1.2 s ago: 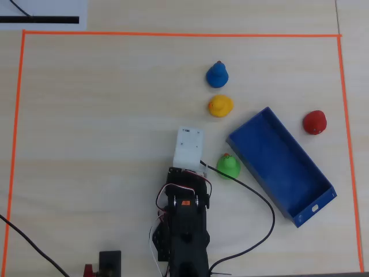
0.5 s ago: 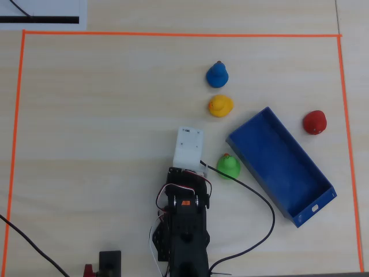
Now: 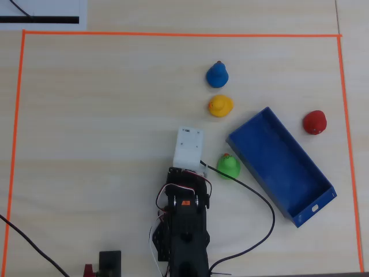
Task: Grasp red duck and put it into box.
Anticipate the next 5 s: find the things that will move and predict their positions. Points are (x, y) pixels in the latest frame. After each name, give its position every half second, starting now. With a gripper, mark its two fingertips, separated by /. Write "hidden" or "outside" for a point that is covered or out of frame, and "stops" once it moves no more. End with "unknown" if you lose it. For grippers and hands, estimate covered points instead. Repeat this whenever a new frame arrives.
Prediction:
gripper: (184, 171)/(184, 171) (184, 171)/(184, 171) (184, 171)/(184, 171) (184, 171)/(184, 171) (184, 171)/(184, 171) (184, 171)/(184, 171) (192, 120)/(183, 118) (281, 77)/(271, 67) (332, 113)/(324, 95) (326, 127)/(316, 106) (319, 133)/(309, 113)

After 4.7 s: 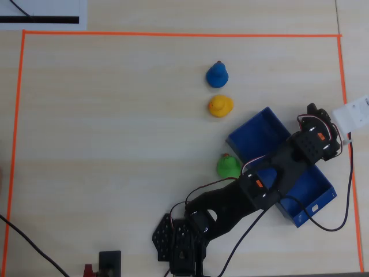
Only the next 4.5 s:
red duck: hidden (315, 122) hidden (316, 105) (270, 129) hidden (268, 160) stops
gripper: (325, 129)/(315, 108) (319, 132)/(308, 114) (314, 129)/(310, 124) (312, 115)/(309, 111) (271, 138)/(266, 134) (274, 160)/(271, 156) (282, 168)/(275, 160) (281, 153)/(279, 151) (184, 135)/(184, 135) (181, 169)/(181, 169)

